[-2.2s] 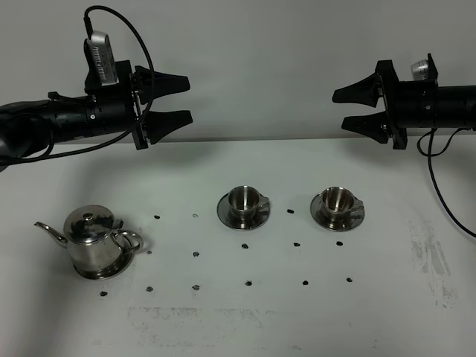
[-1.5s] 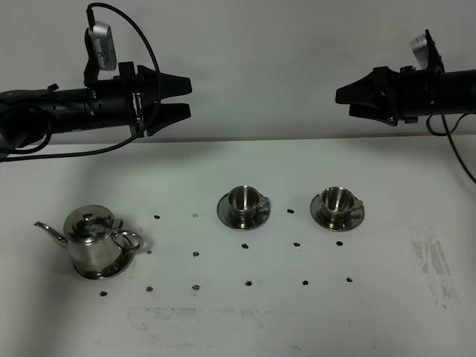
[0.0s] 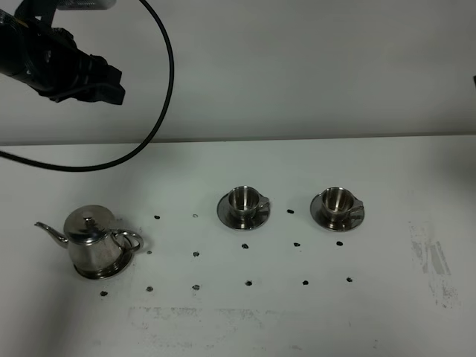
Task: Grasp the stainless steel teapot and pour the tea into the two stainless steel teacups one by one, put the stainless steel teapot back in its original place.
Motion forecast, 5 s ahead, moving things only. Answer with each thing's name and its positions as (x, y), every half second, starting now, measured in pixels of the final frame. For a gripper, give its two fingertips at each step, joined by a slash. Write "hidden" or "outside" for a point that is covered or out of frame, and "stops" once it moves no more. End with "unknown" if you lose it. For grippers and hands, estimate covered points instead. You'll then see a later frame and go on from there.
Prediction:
left gripper: (112, 76)/(119, 91) (92, 83)/(103, 95) (73, 89)/(87, 99) (65, 93)/(80, 102) (65, 94)/(80, 103) (76, 104)/(91, 114) (135, 123)/(150, 133) (179, 146)/(195, 156) (182, 171)/(199, 181) (157, 191)/(174, 200) (147, 203)/(164, 212)

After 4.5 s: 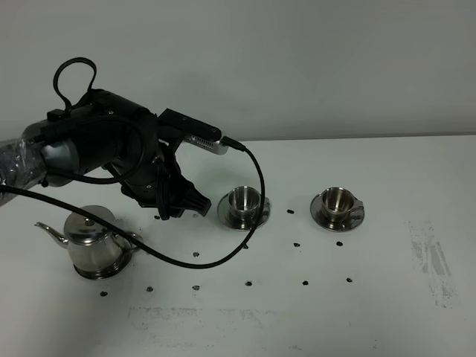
left gripper: (156, 192)/(173, 201) (147, 203)/(164, 212) (138, 215)/(155, 223) (128, 226)/(146, 235) (132, 225)/(148, 234) (130, 232)/(142, 238) (120, 247)/(128, 251) (106, 259)/(114, 263) (96, 261)/(104, 265) (102, 258)/(114, 265) (101, 257)/(114, 263)

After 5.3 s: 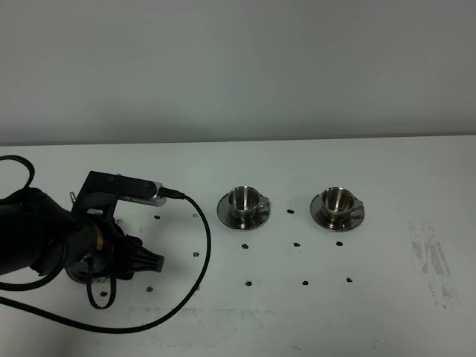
left gripper: (98, 257)/(112, 261) (100, 260)/(113, 263) (88, 261)/(100, 265) (77, 261)/(89, 265) (67, 260)/(79, 265) (56, 258)/(68, 264) (43, 248)/(58, 257) (39, 240)/(55, 250) (38, 232)/(55, 243) (41, 236)/(57, 246) (47, 245)/(61, 255)

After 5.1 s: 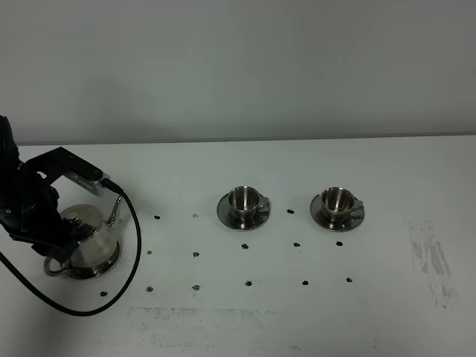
stainless steel teapot: (86, 241) (90, 239) (94, 237) (95, 235) (87, 234) (122, 190) (182, 163) (190, 169) (191, 169) (190, 172) (189, 176)
round steel teapot saucer: (89, 255) (93, 253) (97, 252) stops
left gripper: (48, 248)/(62, 257) (58, 252)/(64, 257) (63, 252)/(69, 256) (65, 251)/(71, 255) (52, 251)/(58, 255) (89, 203)/(94, 207) (147, 170)/(152, 175) (159, 168)/(164, 174) (160, 163)/(164, 169) stops

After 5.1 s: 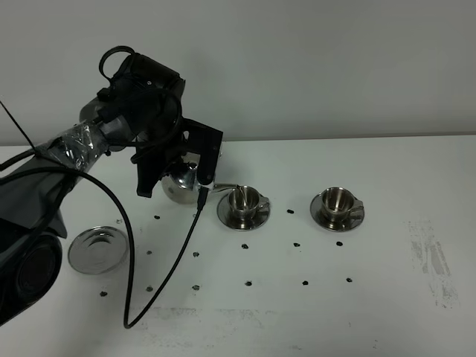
stainless steel teapot: (189, 176) (189, 167) (190, 164) (191, 163) (192, 162) (192, 161) (193, 163) (189, 167) (191, 155) (192, 150) (185, 163)
left gripper: (162, 161)/(164, 167) (164, 151)/(166, 158) (166, 147)/(168, 153) (168, 145)/(169, 152) (170, 144)/(170, 150) (171, 142)/(171, 148) (171, 144)/(172, 151) (165, 150)/(167, 157) (163, 149)/(166, 155) (161, 155)/(166, 160) (155, 174)/(161, 179)

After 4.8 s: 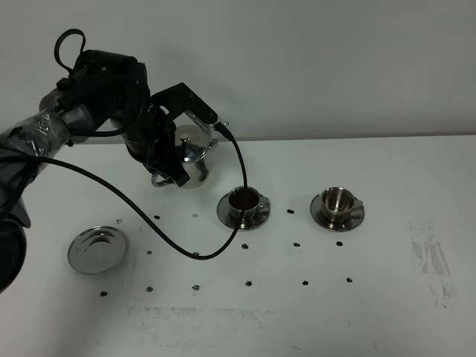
stainless steel teapot: (188, 157) (177, 176) (182, 183) (211, 176) (274, 180) (289, 167) (279, 159) (276, 158) (280, 155) (285, 155) (286, 155)
left gripper: (158, 167)/(164, 172) (150, 189)/(156, 193) (156, 197)/(162, 201) (182, 188)/(188, 193) (238, 189)/(244, 194) (254, 173)/(259, 178) (248, 153)/(251, 160) (248, 144)/(249, 151) (253, 138)/(254, 144) (261, 134)/(261, 140) (266, 130)/(264, 137)

